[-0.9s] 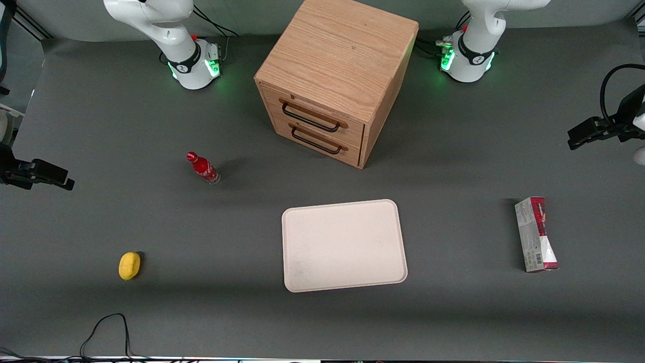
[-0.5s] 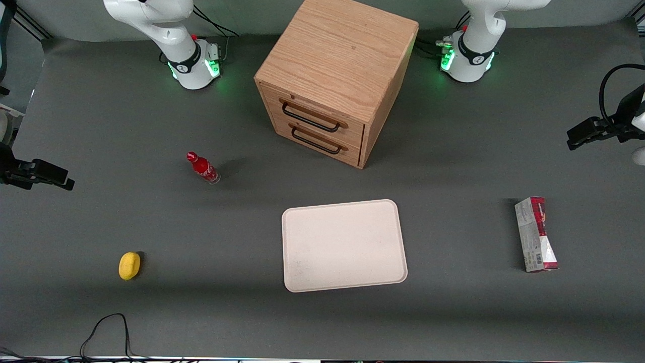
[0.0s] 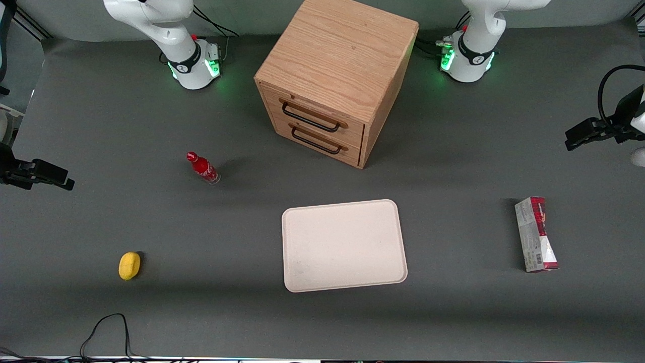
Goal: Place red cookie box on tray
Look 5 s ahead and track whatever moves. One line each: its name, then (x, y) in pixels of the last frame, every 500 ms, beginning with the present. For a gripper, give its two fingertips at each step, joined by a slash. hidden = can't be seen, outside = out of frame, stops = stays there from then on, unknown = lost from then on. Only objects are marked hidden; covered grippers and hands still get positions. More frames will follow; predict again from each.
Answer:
red and white cookie box: (536, 234) (536, 234) (536, 234) (536, 234) (536, 234) (536, 234) (536, 234) (536, 234) (534, 235) (539, 219) (556, 179)
gripper: (568, 147)/(613, 140) (565, 145)/(610, 138) (576, 148)/(621, 141) (632, 165)/outside (614, 179)/outside (565, 214)/(600, 213) (528, 228)/(557, 227) (524, 229)/(553, 228) (530, 229)/(538, 229) (535, 226)/(536, 226) (553, 171)/(554, 171)

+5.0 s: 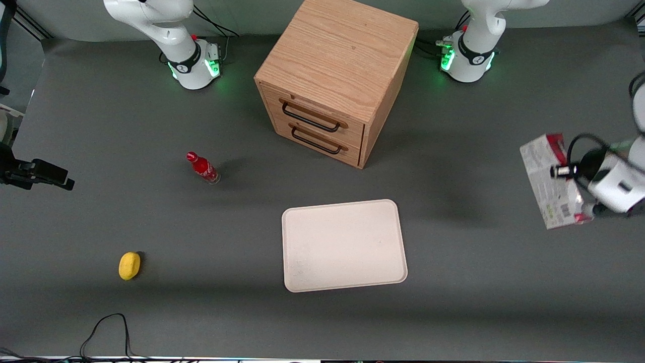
red and white cookie box: (555, 180) (568, 120) (498, 148) (414, 208) (390, 235) stops
gripper: (552, 173)/(553, 173) (566, 111)/(567, 111) (495, 138)/(496, 138) (399, 207)/(400, 207) (384, 231)/(385, 231) (387, 234)/(388, 234) (384, 234)/(391, 233) (374, 235)/(402, 233) (383, 233)/(413, 230) (418, 203)/(452, 200) (493, 160)/(532, 156)

